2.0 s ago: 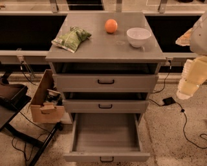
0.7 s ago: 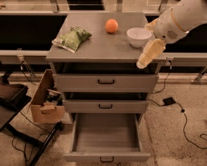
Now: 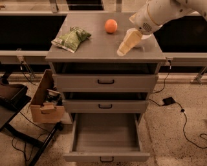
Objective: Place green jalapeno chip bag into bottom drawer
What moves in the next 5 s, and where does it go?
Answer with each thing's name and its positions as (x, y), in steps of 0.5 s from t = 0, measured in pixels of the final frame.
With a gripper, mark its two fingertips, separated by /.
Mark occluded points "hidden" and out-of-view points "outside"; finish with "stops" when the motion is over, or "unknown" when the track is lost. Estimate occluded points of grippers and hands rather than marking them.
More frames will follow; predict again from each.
green jalapeno chip bag: (71, 39) (71, 39) (71, 39) (71, 39) (71, 39) (71, 39) (71, 39) (70, 39) (69, 38) (69, 34) (74, 25)
robot gripper: (120, 54)/(130, 19) (111, 50)/(119, 16) (101, 45)/(105, 14) (89, 38)/(96, 7) (80, 37)/(87, 10) (72, 38)/(79, 18) (63, 40)/(71, 25) (64, 38)/(69, 27) (64, 36)/(67, 29) (66, 31)/(67, 26) (70, 20)/(71, 16)

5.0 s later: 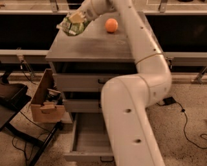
green jalapeno chip bag: (74, 25) hidden hidden hidden hidden hidden hidden (18, 38) (26, 83) (38, 106) (39, 108)
robot gripper: (70, 20)/(71, 16) outside outside outside outside outside outside outside (20, 70)/(27, 65) (39, 95)/(43, 91) (39, 98)/(44, 94)

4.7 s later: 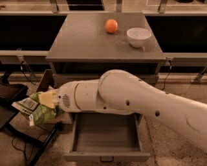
green jalapeno chip bag: (39, 108) (39, 108) (55, 111) (82, 114) (115, 114) (122, 117) (128, 120) (122, 120) (117, 122) (115, 126) (115, 136)
robot gripper: (39, 98)/(44, 93) (39, 98)/(44, 94) (54, 102)/(58, 98) (79, 106)/(83, 103) (109, 107)/(113, 104) (116, 109)/(120, 107) (123, 112)/(126, 111) (117, 113)/(120, 112) (113, 115)/(116, 115) (111, 120)/(114, 121) (112, 130)/(114, 131)

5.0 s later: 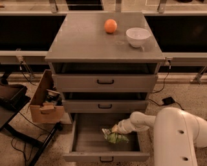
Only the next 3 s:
green jalapeno chip bag: (115, 136) (114, 138) (113, 140) (113, 145) stops
robot gripper: (112, 130)/(114, 131) (111, 132)/(114, 133) (110, 134)/(113, 135) (105, 133)/(114, 142) (107, 132)/(116, 141) (112, 135)/(119, 139) (117, 143)/(119, 137)

